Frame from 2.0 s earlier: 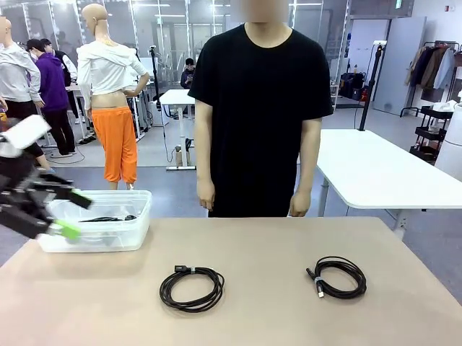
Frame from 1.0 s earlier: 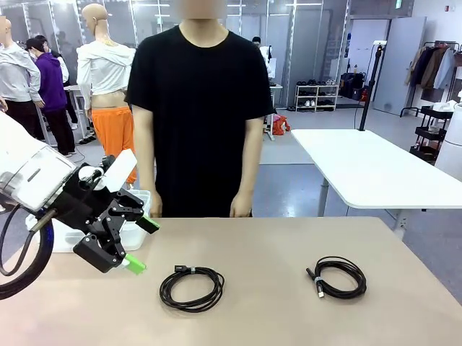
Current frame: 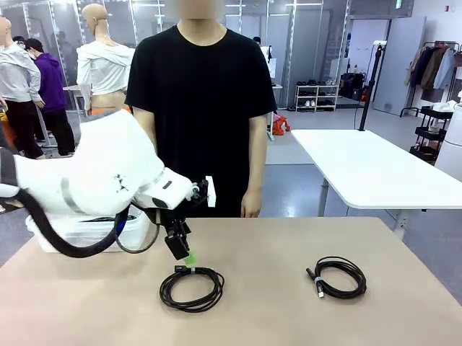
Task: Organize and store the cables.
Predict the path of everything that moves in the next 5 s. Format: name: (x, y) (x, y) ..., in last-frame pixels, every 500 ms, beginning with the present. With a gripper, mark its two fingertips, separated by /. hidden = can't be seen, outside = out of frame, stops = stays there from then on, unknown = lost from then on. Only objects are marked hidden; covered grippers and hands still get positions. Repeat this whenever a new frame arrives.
coiled black cable: (192, 289) (192, 289) (192, 289) (193, 289) (193, 288) (190, 253) (176, 233) (148, 220) (118, 208) (97, 202) (98, 208)
robot's left gripper: (190, 260)/(188, 233) (196, 269)/(194, 246) (198, 275)/(196, 257) (193, 272)/(193, 262) (195, 274)/(195, 270) (197, 245)/(197, 242) (181, 212)/(182, 209) (182, 209)/(183, 206) (129, 184)/(130, 181) (99, 192)/(98, 189) (98, 199)/(94, 187)

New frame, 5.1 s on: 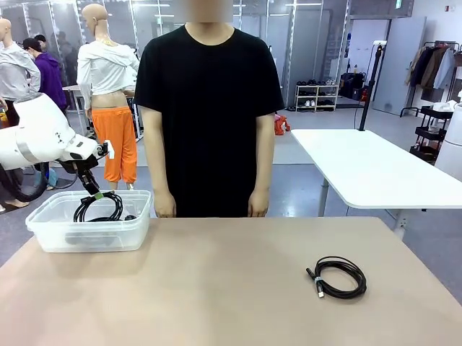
robot's left gripper: (100, 197)/(97, 189) (100, 197)/(95, 182) (100, 197)/(95, 182) (100, 198)/(95, 183) (100, 198)/(95, 183) (86, 182)/(85, 165) (38, 205)/(40, 182) outside/(4, 211) outside stops
robot's right gripper: outside outside outside outside outside outside outside outside outside (453, 261)/(459, 287) (361, 252)/(349, 270)

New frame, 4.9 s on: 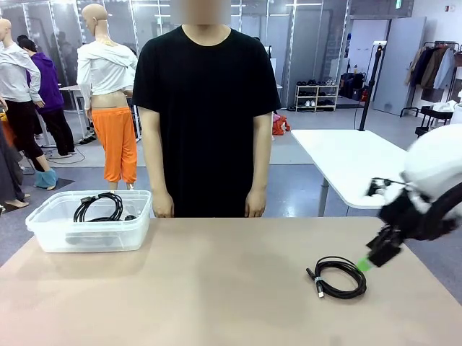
coiled black cable: (98, 210) (98, 210) (98, 210) (98, 210) (98, 210) (99, 212) (100, 218) stops
coiled black cable with silver plug: (339, 278) (339, 278) (339, 278) (339, 278) (338, 277) (335, 275) (332, 274) (328, 272) (307, 269) (267, 270) (241, 280)
robot's right gripper: (372, 249)/(363, 267) (346, 267)/(329, 283) (332, 273)/(309, 284) (329, 275)/(305, 285) (320, 286)/(314, 288) (320, 283)/(314, 285) (317, 279)/(312, 281) (318, 282)/(313, 284) (300, 272)/(295, 274) (242, 275)/(236, 277) (199, 302)/(193, 305)

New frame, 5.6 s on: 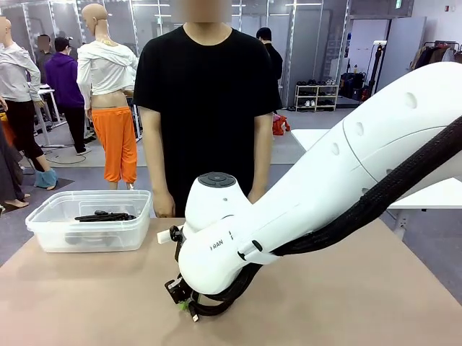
robot's left gripper: outside/(0, 212) outside/(0, 212) outside outside (39, 220)/(42, 204) (117, 217)/(100, 205) (137, 238)/(117, 225) (143, 243)/(121, 230) (180, 274)/(149, 261) (189, 300)/(153, 296) (192, 298)/(156, 299)
robot's right gripper: (197, 299)/(180, 307) (213, 278)/(186, 290) (269, 245)/(249, 260) (360, 240)/(366, 261) (411, 257)/(433, 292) (461, 272)/outside outside stops

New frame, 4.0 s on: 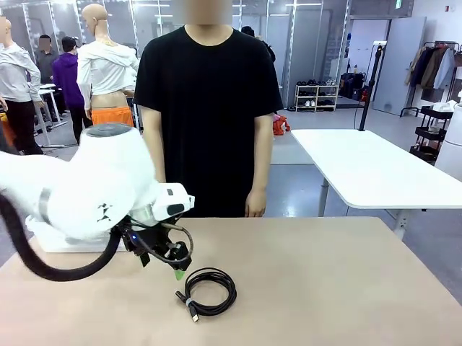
robot's left gripper: (180, 274)/(149, 261) (189, 300)/(153, 296) (192, 298)/(156, 299) (193, 294)/(157, 298) (195, 295)/(158, 303) (182, 307)/(176, 308) (187, 305)/(184, 306) (189, 307)/(189, 307) (198, 280)/(172, 291) (193, 287)/(171, 296) (207, 286)/(172, 300)

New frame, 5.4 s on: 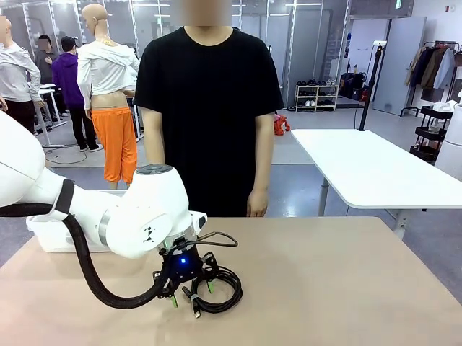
coiled black cable with silver plug: (214, 291) (215, 293) (215, 291) (190, 245) (151, 230) (152, 231) (123, 210) (89, 199) (89, 203) (91, 214) (92, 218)
robot's left gripper: (205, 294)/(183, 302) (196, 300)/(193, 301) (197, 297)/(191, 299) (173, 243)/(167, 244) (130, 227)/(124, 227) (133, 229)/(127, 230) (104, 209)/(99, 209) (71, 197)/(65, 197) (72, 202)/(67, 201) (83, 203)/(56, 202) (90, 195)/(62, 196)

